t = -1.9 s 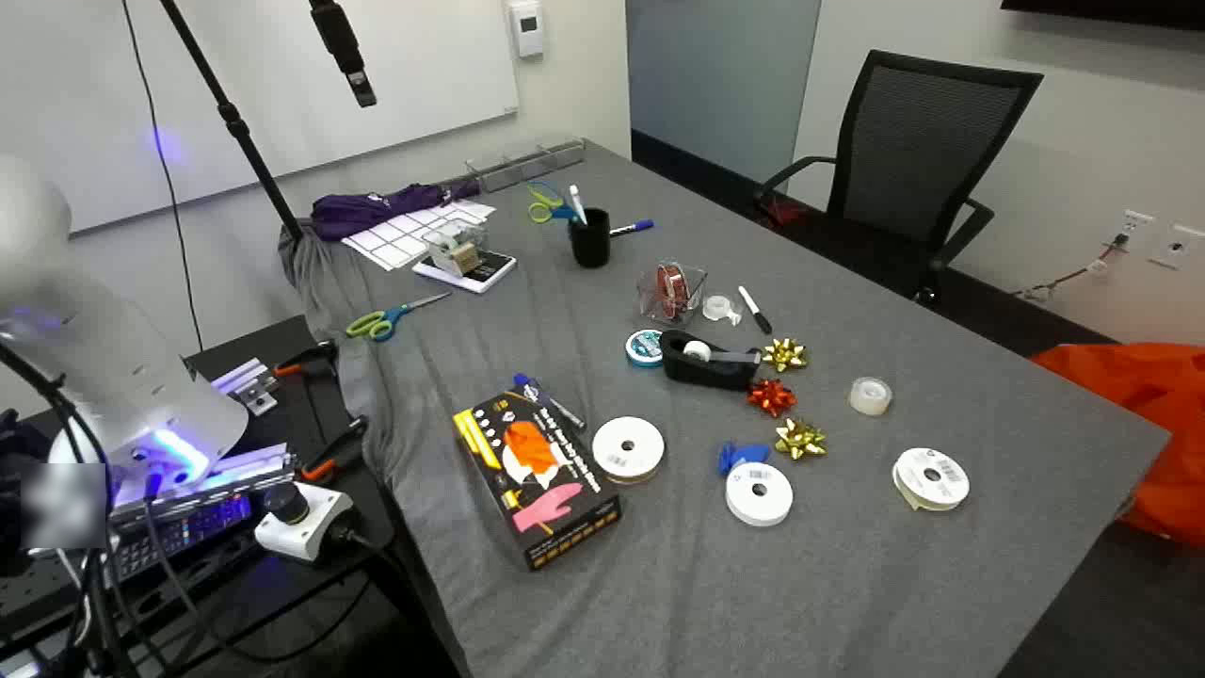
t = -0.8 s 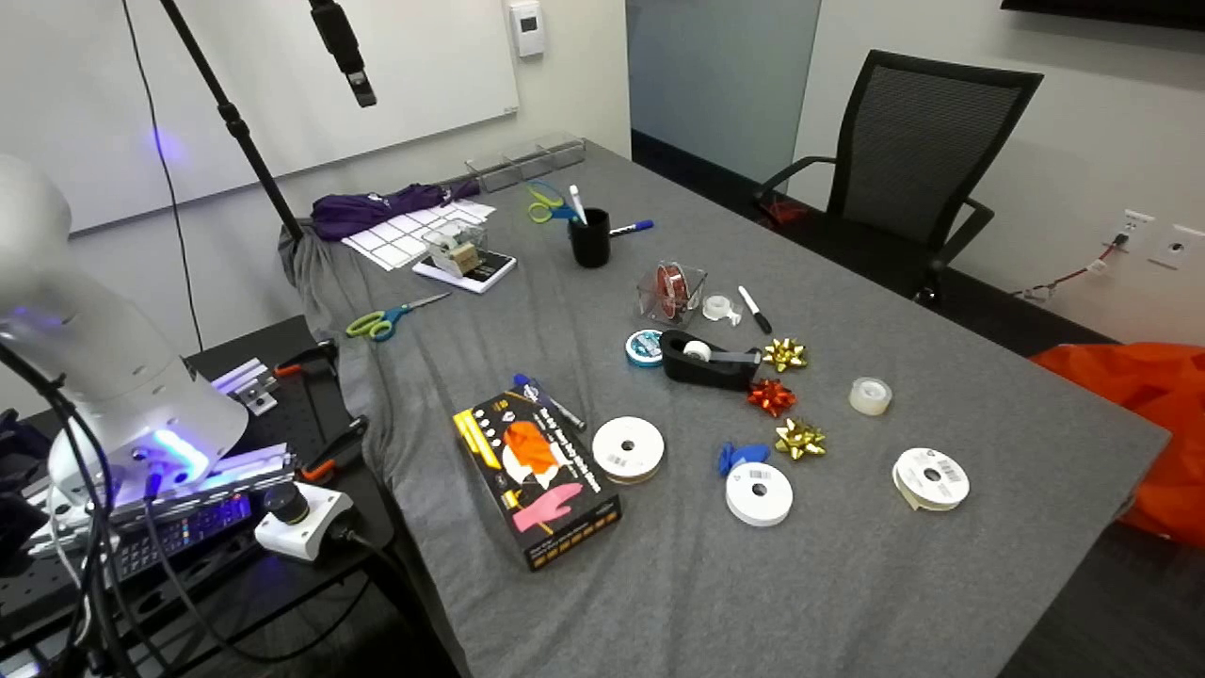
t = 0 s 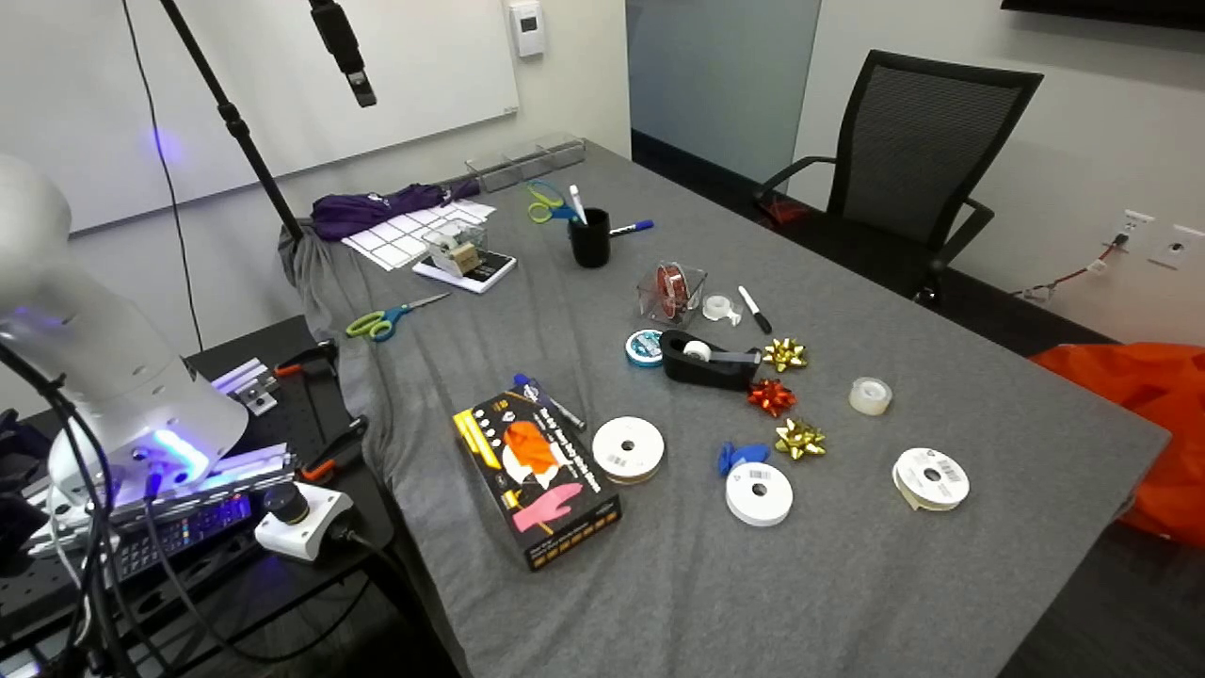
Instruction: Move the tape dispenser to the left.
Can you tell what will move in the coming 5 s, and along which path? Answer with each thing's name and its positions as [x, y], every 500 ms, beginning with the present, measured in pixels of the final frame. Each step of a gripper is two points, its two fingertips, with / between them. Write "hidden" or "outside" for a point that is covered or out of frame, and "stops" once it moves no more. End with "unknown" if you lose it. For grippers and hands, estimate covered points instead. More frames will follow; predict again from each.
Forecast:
gripper: [371, 100]/[361, 84] [365, 102]/[363, 83] [403, 123]/[421, 96] [402, 121]/[420, 94] [458, 143]/[480, 112] [529, 172]/[559, 137] [549, 180]/[581, 144] [583, 219]/[615, 184] [636, 292]/[668, 258] [669, 317]/[694, 285] [692, 327]/[714, 294]

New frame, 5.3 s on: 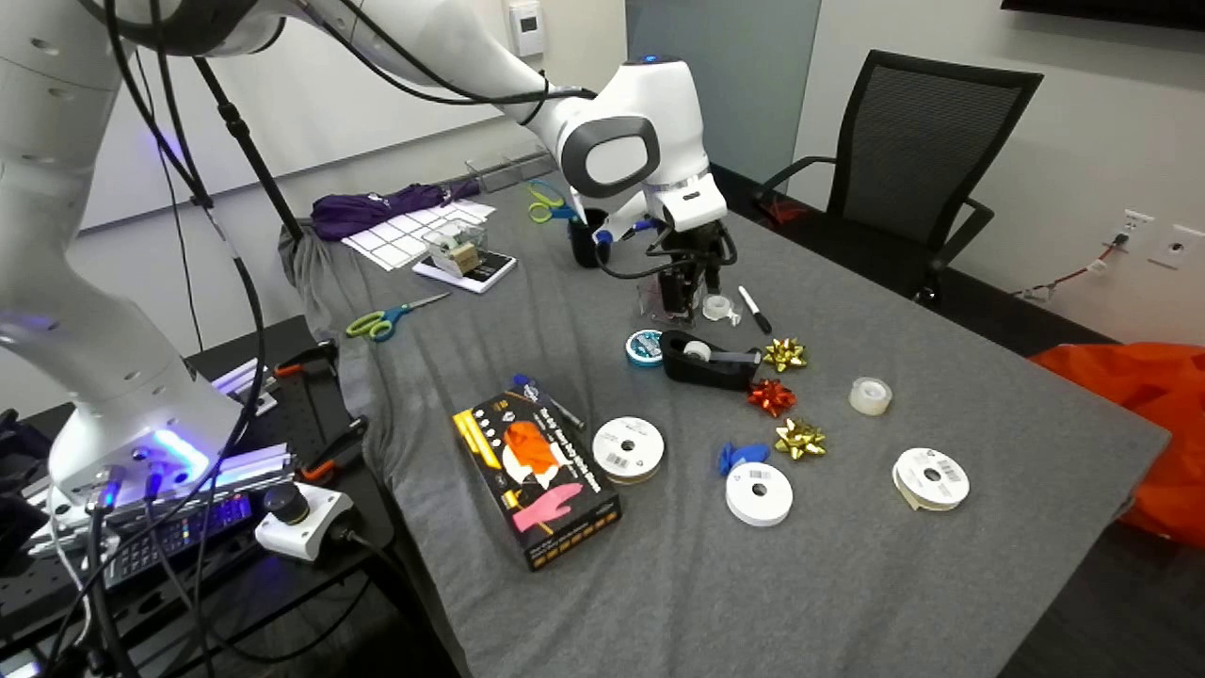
black tape dispenser: [710, 362] [710, 362] [710, 362] [710, 362] [710, 362] [710, 363] [710, 363] [713, 365] [700, 360] [663, 345] [614, 324]
gripper: [692, 326]/[714, 294] [691, 338]/[707, 305] [664, 356]/[680, 320] [658, 364]/[674, 326] [664, 375]/[680, 337] [671, 377]/[685, 345] [674, 374]/[686, 347] [676, 376]/[689, 349] [667, 371]/[680, 344] [634, 351]/[646, 325] [588, 340]/[590, 313]

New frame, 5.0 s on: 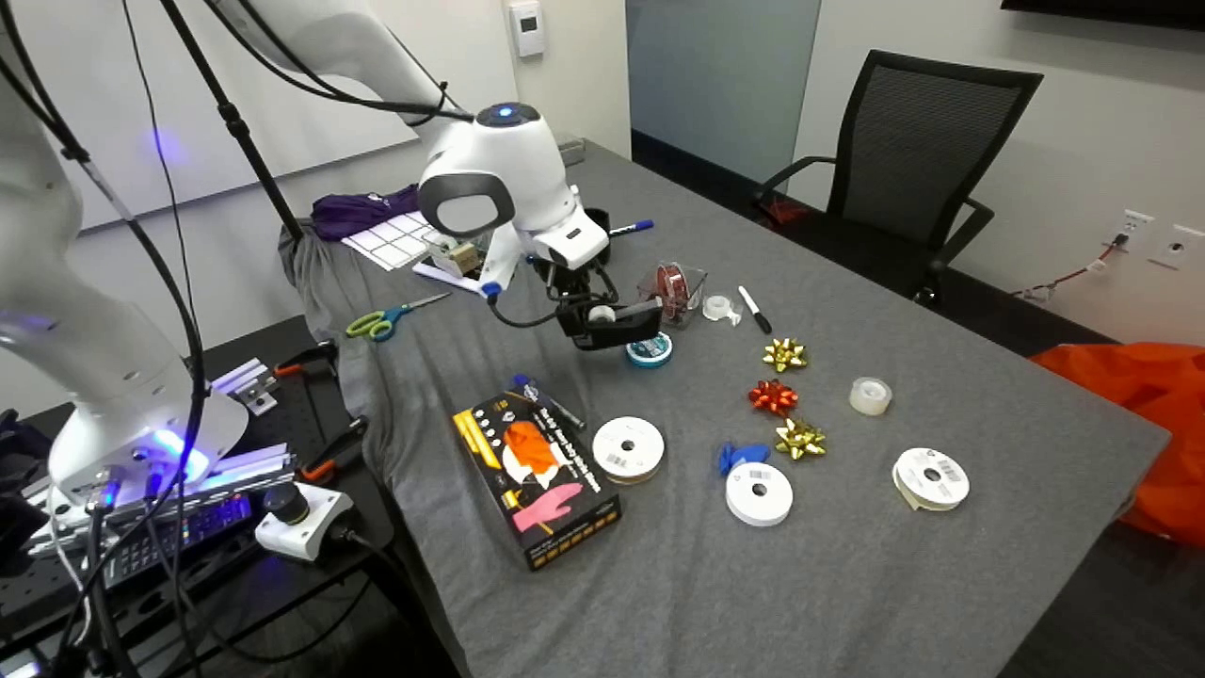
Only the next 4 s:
black tape dispenser: [614, 324] [602, 326] [589, 328] [558, 322] [540, 324] [521, 324] [509, 325] stops
gripper: [588, 340]/[590, 313] [584, 343]/[585, 316] [567, 344]/[564, 320] [541, 339]/[532, 320] [527, 343]/[514, 325] [507, 343]/[494, 325] [492, 346]/[479, 321] [499, 341]/[483, 312] [500, 328]/[481, 301]

